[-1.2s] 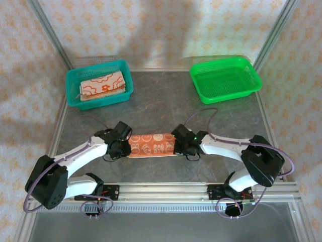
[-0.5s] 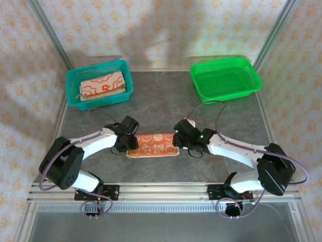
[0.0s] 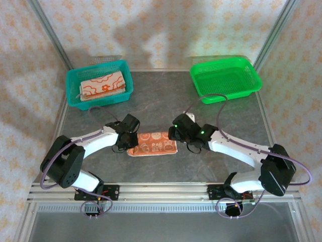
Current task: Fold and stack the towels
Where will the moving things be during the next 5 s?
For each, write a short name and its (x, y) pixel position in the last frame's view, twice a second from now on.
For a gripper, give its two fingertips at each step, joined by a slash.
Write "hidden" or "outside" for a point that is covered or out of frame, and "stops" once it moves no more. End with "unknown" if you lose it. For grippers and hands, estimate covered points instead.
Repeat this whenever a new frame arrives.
orange patterned towel: (151, 144) (148, 115) (150, 90) (133, 78) (119, 74) (109, 74) (108, 79) (108, 75) (107, 77) (103, 83) (101, 84)
robot's left gripper: (132, 145)/(132, 145) (137, 104)/(137, 104) (139, 79)/(139, 79) (121, 69)/(121, 69) (103, 69)/(103, 69) (93, 72)/(93, 72) (94, 73)/(94, 73) (92, 67)/(93, 67) (92, 69)/(92, 69) (88, 77)/(92, 75) (81, 83)/(97, 75)
robot's right gripper: (173, 133)/(186, 134) (173, 118)/(191, 121) (173, 112)/(191, 114) (170, 113)/(188, 114) (168, 113)/(186, 114) (167, 114)/(185, 115) stops

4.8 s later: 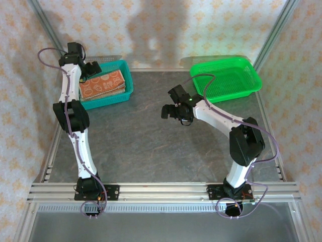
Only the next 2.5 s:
robot's left gripper: (81, 79)/(96, 72) (81, 93)/(97, 84) (80, 126)/(98, 118) (83, 124)/(100, 117) (93, 117)/(111, 114) (95, 114)/(112, 111)
robot's right gripper: (166, 115)/(183, 117) (176, 110)/(194, 112) (206, 109)/(225, 111) (219, 113)/(236, 117) (221, 111)/(238, 116) (219, 111)/(235, 115)

